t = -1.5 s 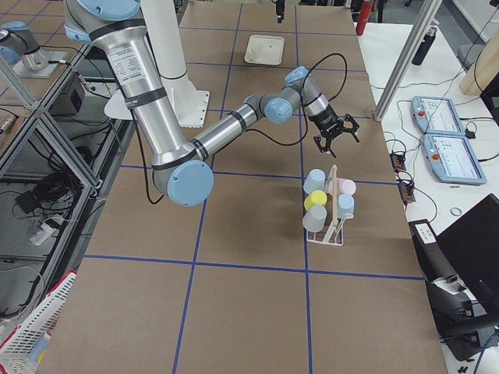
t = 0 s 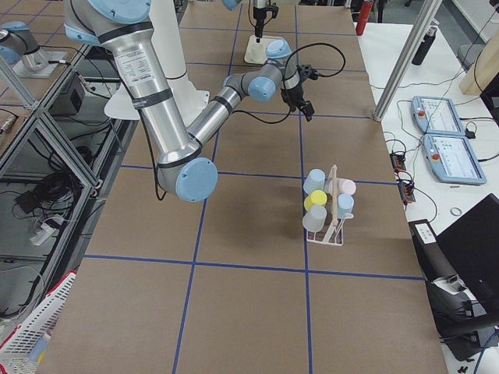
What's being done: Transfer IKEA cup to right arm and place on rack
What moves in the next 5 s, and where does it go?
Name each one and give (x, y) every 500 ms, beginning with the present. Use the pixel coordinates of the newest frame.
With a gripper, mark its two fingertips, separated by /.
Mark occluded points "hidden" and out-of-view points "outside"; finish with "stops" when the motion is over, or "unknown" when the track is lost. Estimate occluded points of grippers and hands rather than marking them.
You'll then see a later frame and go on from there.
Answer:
white cup: (257, 50) (257, 50) (257, 50) (257, 50) (257, 50) hidden hidden hidden (281, 37) (281, 32) (281, 26)
robot's left gripper: (261, 35)/(258, 42) (258, 43)/(257, 46) (257, 43)/(256, 46) (257, 43)/(256, 46) (257, 44)/(257, 47) (257, 46)/(257, 46) (264, 38)/(264, 38) (273, 36)/(273, 36) (278, 30)/(278, 30) (278, 23)/(278, 23) (277, 20)/(277, 20)
robot's right gripper: (295, 111)/(309, 120) (292, 111)/(306, 119) (291, 110)/(305, 119) (290, 110)/(304, 119) (290, 111)/(304, 119) (289, 110)/(303, 119) (288, 107)/(303, 115) (290, 94)/(306, 101) (291, 82)/(308, 88) (283, 61)/(299, 66) (275, 52)/(290, 57)

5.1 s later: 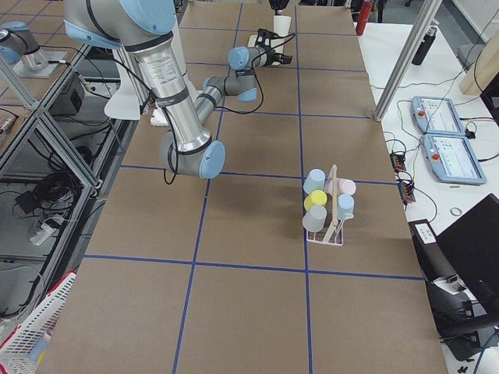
robot's right gripper: (274, 51)/(289, 57) (269, 45)/(284, 50) (269, 38)/(284, 41) (270, 36)/(285, 39) (270, 36)/(285, 39) (270, 37)/(285, 38) (270, 38)/(285, 38) (271, 39)/(286, 38) stops

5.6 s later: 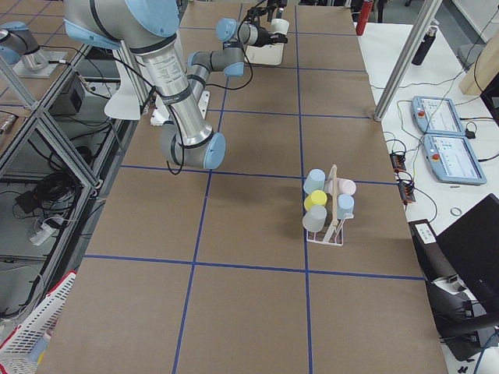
white cup: (279, 30) (285, 40) (292, 56) (303, 84) (314, 113) (327, 146) (341, 179) (351, 200) (358, 208) (358, 212) (357, 214)
robot's left gripper: (268, 22)/(277, 19) (274, 23)/(280, 20) (281, 24)/(285, 24) (292, 17)/(290, 23) (293, 8)/(289, 15) (291, 9)/(286, 16) stops
robot's right gripper: (275, 42)/(286, 41) (279, 52)/(290, 49) (289, 71)/(302, 66) (298, 93)/(312, 86) (310, 121)/(326, 112) (324, 154)/(339, 146) (342, 188)/(356, 179) (357, 210)/(370, 199) (363, 217)/(375, 205) (363, 218)/(375, 207) (362, 220)/(373, 210)

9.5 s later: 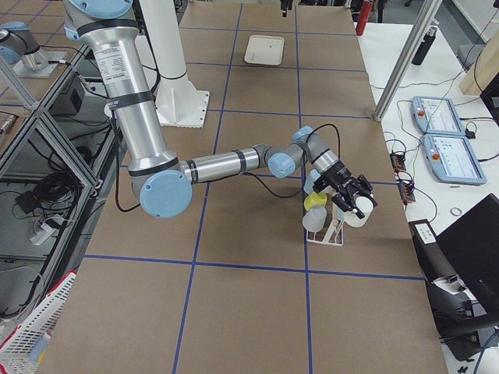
white cup: (358, 212) (350, 220) stops
robot's left gripper: (289, 10)/(284, 16) (289, 10)/(284, 17) (289, 10)/(284, 17) (289, 10)/(284, 16) (290, 7)/(285, 14) outside/(288, 4) outside/(287, 0) outside outside stops
robot's right gripper: (363, 217)/(374, 207) (359, 219)/(374, 205) (360, 214)/(376, 199) (354, 206)/(374, 190) (334, 191)/(359, 188) (327, 164)/(345, 176) (325, 164)/(341, 180) (306, 197)/(316, 219) (267, 231)/(270, 258) (259, 235)/(261, 262) (259, 235)/(261, 262)

